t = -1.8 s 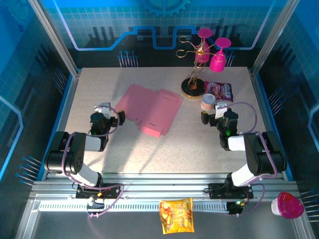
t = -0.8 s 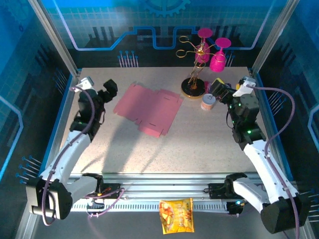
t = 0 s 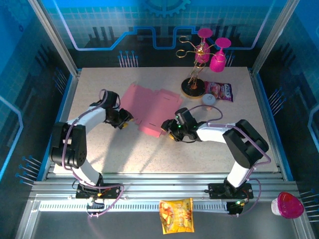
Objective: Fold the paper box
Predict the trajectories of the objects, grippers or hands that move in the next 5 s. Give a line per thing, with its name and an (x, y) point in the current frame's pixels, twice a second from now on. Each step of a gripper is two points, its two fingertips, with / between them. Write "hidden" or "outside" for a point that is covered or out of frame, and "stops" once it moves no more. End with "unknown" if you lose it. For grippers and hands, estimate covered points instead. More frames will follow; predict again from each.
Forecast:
pink paper box: (149, 109) (149, 109) (147, 105) (145, 102) (145, 102) (145, 102) (145, 102) (147, 98) (145, 93) stops
robot's left gripper: (127, 124)/(132, 120) (131, 123)/(136, 119) (132, 121)/(136, 116) (127, 116)/(133, 104) (124, 115)/(128, 108) (131, 117)/(134, 111) (132, 117)/(134, 112) (134, 108)/(134, 108) (132, 99)/(132, 99) (130, 99)/(130, 99) (125, 104)/(127, 97)
robot's right gripper: (163, 128)/(169, 134) (162, 128)/(167, 134) (162, 127)/(163, 127) (158, 106)/(158, 106) (162, 113)/(164, 117) (163, 116)/(165, 121) (164, 114)/(167, 119) (164, 113)/(166, 118) (166, 104)/(169, 112) (165, 98)/(166, 104) (165, 95)/(165, 95)

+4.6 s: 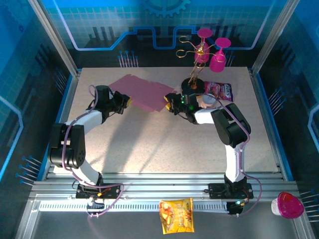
pink paper box: (143, 93) (145, 91) (148, 90) (152, 96) (156, 101) (159, 105) (165, 112) (169, 115) (170, 114) stops
robot's left gripper: (130, 99)/(130, 99) (121, 102)/(124, 93) (120, 83)/(124, 77) (154, 98)/(157, 94) (155, 101)/(156, 97) (156, 97)/(157, 92) (133, 102)/(135, 96) (146, 121)/(149, 118) (137, 118)/(140, 115) (136, 126)/(139, 122) (140, 113)/(142, 108)
robot's right gripper: (165, 98)/(166, 103) (164, 92)/(164, 92) (165, 82)/(165, 83) (169, 90)/(170, 91) (157, 84)/(157, 85) (154, 85)/(154, 85) (153, 104)/(153, 104) (150, 94)/(150, 95) (152, 102)/(153, 102) (152, 98)/(152, 98) (153, 98)/(153, 99)

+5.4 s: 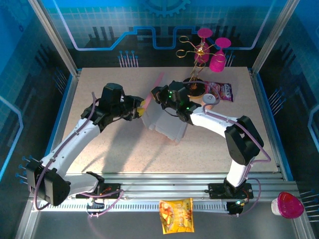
pink paper box: (166, 110) (166, 108) (166, 107) (166, 105) (166, 104) (165, 102) (166, 102) (168, 102) (170, 103) (171, 104) (172, 107)
robot's left gripper: (144, 109)/(145, 103) (145, 108)/(146, 102) (144, 105)/(145, 98) (145, 102)/(146, 94) (145, 101)/(146, 93) (145, 102)/(147, 94) (146, 101)/(148, 93) (146, 102)/(148, 94) (147, 103)/(149, 94) (149, 104)/(151, 96) (147, 95)/(150, 86)
robot's right gripper: (152, 91)/(152, 92) (152, 92)/(152, 92) (153, 89)/(153, 89) (154, 85)/(155, 85) (155, 84)/(156, 85) (155, 84)/(156, 84) (157, 83)/(157, 83) (157, 84)/(158, 84) (158, 84)/(158, 84) (160, 87)/(160, 88) (162, 88)/(162, 88)

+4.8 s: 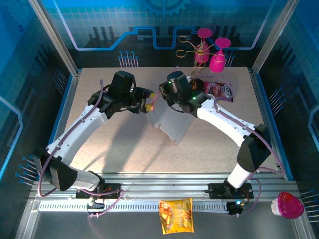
pink paper box: (172, 105) (170, 110) (175, 113) (175, 115) (176, 116) (178, 117) (179, 117) (178, 115) (178, 113) (179, 112) (179, 111)
robot's left gripper: (151, 105)/(153, 96) (144, 81)/(146, 79) (151, 98)/(160, 102) (151, 97)/(157, 101) (155, 99)/(156, 99) (154, 97)/(157, 98) (139, 90)/(148, 86) (150, 105)/(154, 97) (154, 104)/(157, 96) (155, 106)/(158, 98) (157, 107)/(160, 99)
robot's right gripper: (161, 88)/(161, 88) (163, 85)/(163, 86) (168, 87)/(168, 88) (169, 89)/(169, 90) (170, 89)/(170, 90) (169, 88)/(169, 88) (169, 94)/(169, 95) (167, 90)/(167, 90) stops

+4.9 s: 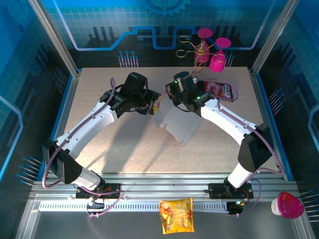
pink paper box: (179, 111) (179, 111) (178, 113) (175, 119) (174, 114) (171, 114) (170, 115) (170, 116) (174, 116) (177, 118) (179, 120)
robot's left gripper: (157, 107)/(160, 99) (157, 106)/(159, 98) (159, 103)/(161, 98) (157, 101)/(158, 100) (133, 105)/(138, 99) (143, 133)/(154, 131) (147, 125)/(156, 122) (150, 119)/(155, 118) (142, 118)/(154, 115) (149, 118)/(160, 116) (152, 125)/(163, 124)
robot's right gripper: (168, 89)/(168, 89) (168, 88)/(168, 89) (168, 90)/(168, 90) (168, 93)/(168, 93) (168, 87)/(168, 87) (165, 87)/(165, 87) (165, 89)/(165, 89) (166, 89)/(166, 89) (170, 83)/(170, 83) (177, 89)/(177, 89) (179, 91)/(179, 91)

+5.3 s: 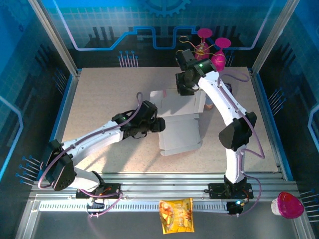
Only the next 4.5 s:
pink paper box: (179, 119) (179, 118) (179, 118) (180, 118) (181, 117) (179, 119) (177, 120) (175, 122) (170, 120) (167, 122)
robot's left gripper: (153, 126)/(162, 125) (158, 121)/(161, 121) (160, 122)/(166, 122) (161, 122)/(167, 122) (163, 121)/(167, 122) (157, 111)/(173, 114) (144, 102)/(155, 104) (144, 114)/(153, 116) (144, 112)/(144, 112) (136, 111)/(144, 112)
robot's right gripper: (180, 90)/(180, 90) (180, 90)/(180, 90) (179, 90)/(179, 90) (179, 90)/(179, 91) (179, 91)/(179, 91) (178, 93)/(178, 93) (173, 94)/(173, 94) (172, 94)/(172, 94) (170, 93)/(170, 93) (166, 97)/(166, 97)

